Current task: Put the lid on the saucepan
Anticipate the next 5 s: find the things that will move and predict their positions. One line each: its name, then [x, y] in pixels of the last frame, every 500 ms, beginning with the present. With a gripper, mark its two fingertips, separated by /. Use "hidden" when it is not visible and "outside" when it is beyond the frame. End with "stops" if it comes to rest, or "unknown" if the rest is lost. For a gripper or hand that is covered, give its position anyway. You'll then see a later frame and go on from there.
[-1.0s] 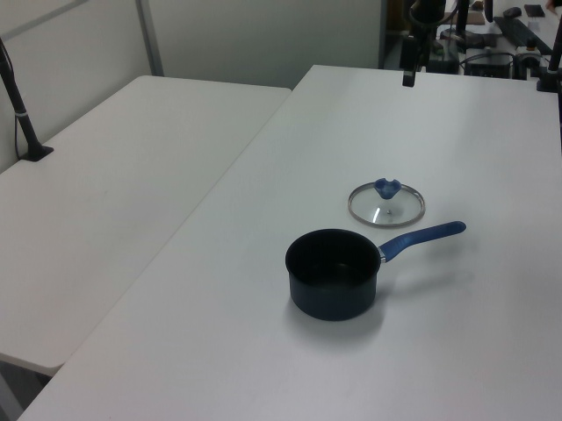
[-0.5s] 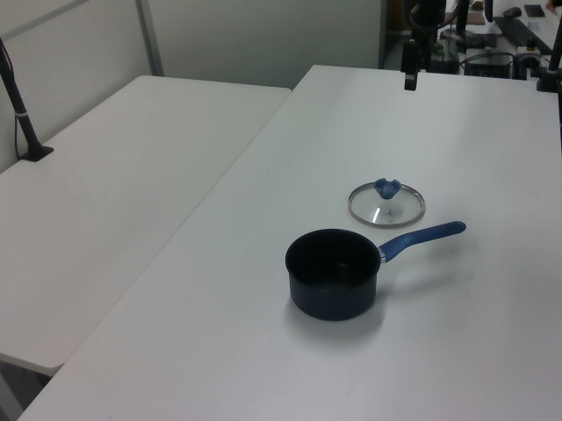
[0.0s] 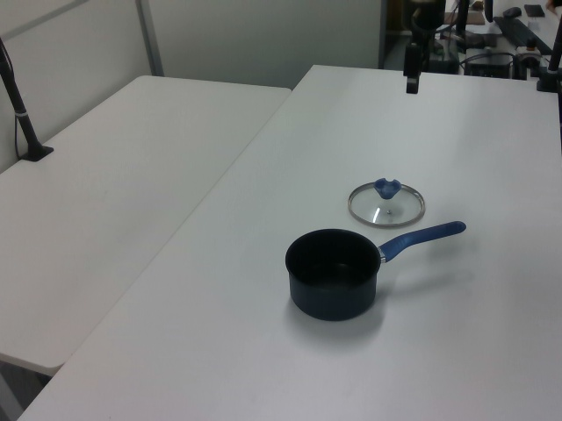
glass lid with blue knob: [386, 203] [386, 203] [386, 203] [386, 203] [386, 203] [387, 203] [382, 181] [349, 180] [336, 225] [335, 251] [333, 257]
gripper: [422, 74]/[412, 94] [406, 120]/[401, 141] [396, 168]/[393, 190] [392, 183]/[391, 203] [386, 182]/[385, 201] [386, 185]/[385, 200] [382, 162]/[379, 176] [352, 155]/[346, 169] [337, 200]/[332, 217] [335, 227]/[330, 246] [336, 224]/[329, 250]

